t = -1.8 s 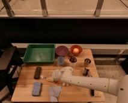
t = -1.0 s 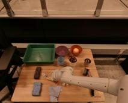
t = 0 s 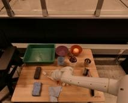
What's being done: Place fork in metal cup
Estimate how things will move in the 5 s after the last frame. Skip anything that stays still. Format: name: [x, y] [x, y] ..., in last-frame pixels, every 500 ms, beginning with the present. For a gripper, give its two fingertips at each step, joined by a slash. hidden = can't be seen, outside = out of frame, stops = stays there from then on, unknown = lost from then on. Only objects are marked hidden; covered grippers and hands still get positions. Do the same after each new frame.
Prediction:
robot's right gripper: [50, 74]/[50, 73] [50, 74]/[50, 73] [50, 74]/[50, 73] [48, 77]/[52, 71] [47, 80]/[53, 68] [48, 78]/[51, 70] [46, 74]/[47, 73] [47, 74]/[48, 72] [45, 78]/[50, 68] [46, 79]/[51, 67] [47, 79]/[53, 67]

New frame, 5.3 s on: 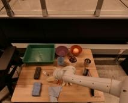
metal fork: [51, 78] [51, 78] [50, 78] [51, 77] [51, 77] [50, 76] [50, 76] [52, 74] [55, 72] [59, 73] [62, 73]
robot's right gripper: [48, 79]/[54, 67] [49, 77]/[53, 70] [51, 74]/[51, 73] [51, 74]/[51, 73] [51, 74]/[51, 73] [49, 73]/[50, 72] [49, 73]/[49, 72] [49, 69]/[49, 69] [55, 69]/[55, 68] [58, 69]/[59, 68] [61, 69]/[61, 68]

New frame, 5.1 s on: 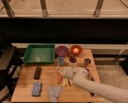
metal fork: [62, 73] [64, 73] [67, 72] [70, 72] [73, 73] [74, 74] [77, 74] [80, 74] [83, 75] [86, 75] [88, 75]
white cup of grapes: [73, 61] [73, 61] [73, 61] [73, 61] [73, 61] [73, 61] [74, 61] [75, 61] stops
robot's right gripper: [61, 69]/[61, 68] [61, 69]/[62, 68] [66, 68]/[67, 67] [69, 68]/[69, 67] [73, 69]/[73, 69] [74, 69]/[74, 69] [76, 69]/[76, 69] [79, 70]/[80, 70] [83, 71]/[84, 71] [86, 71]/[86, 70] [85, 70]/[86, 69]

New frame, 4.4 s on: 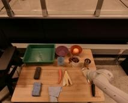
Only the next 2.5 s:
metal fork: [86, 76] [87, 75] [89, 75] [90, 74] [91, 74] [95, 71]
robot's right gripper: [85, 71]/[86, 71] [85, 70]/[86, 69] [88, 70]/[88, 70] [91, 69]/[91, 69] [91, 69]/[91, 69] [95, 67]/[96, 67]

